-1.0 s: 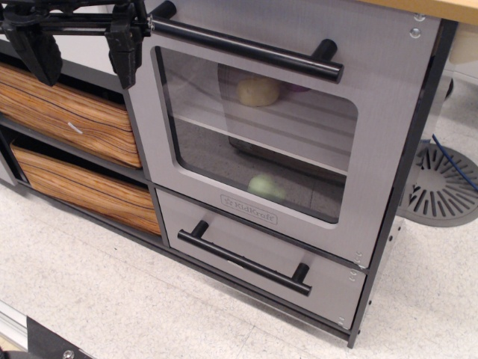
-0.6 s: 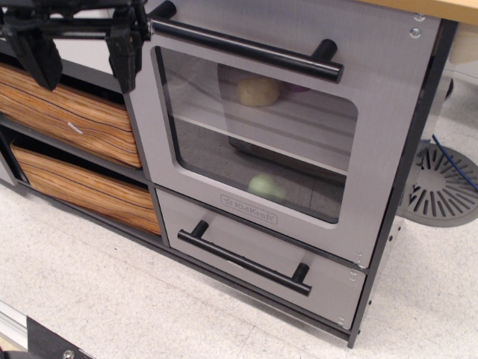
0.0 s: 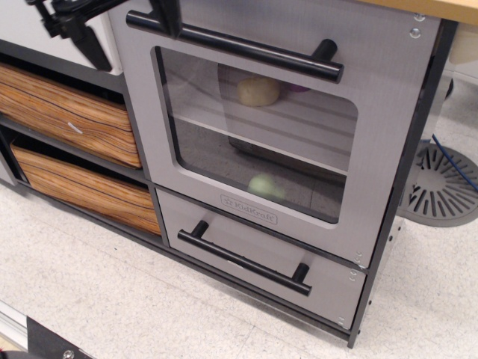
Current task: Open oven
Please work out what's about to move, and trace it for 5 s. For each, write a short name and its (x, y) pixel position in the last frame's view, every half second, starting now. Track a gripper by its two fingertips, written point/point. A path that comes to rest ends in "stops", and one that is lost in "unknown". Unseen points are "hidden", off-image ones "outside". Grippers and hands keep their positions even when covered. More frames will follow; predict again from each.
gray oven door with window and black handle: (263, 117) (263, 117) (263, 117) (263, 117) (253, 122) (247, 125) (240, 128) (238, 130) (235, 132) (233, 135) (232, 138)
black robot gripper: (108, 71)/(176, 37) (131, 65)/(176, 15) (153, 66)/(190, 15) (162, 76)/(197, 27) (149, 96)/(188, 46) (112, 87)/(165, 40) (75, 78)/(142, 33) (13, 131)/(72, 112) (0, 131)/(6, 121) (0, 102)/(13, 94) (0, 116)/(1, 108)

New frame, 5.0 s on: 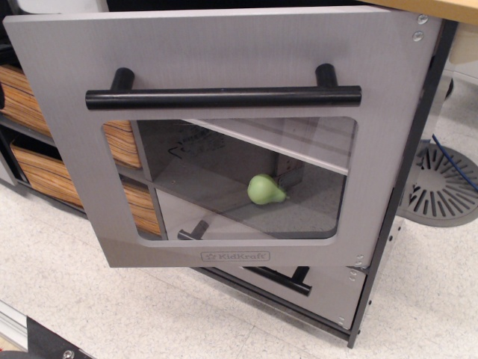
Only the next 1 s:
gray oven door with window and black handle: (232, 138) (229, 177) (227, 215)
black robot gripper: (0, 116)/(1, 108) (9, 161)/(51, 146) (19, 206)/(101, 183)

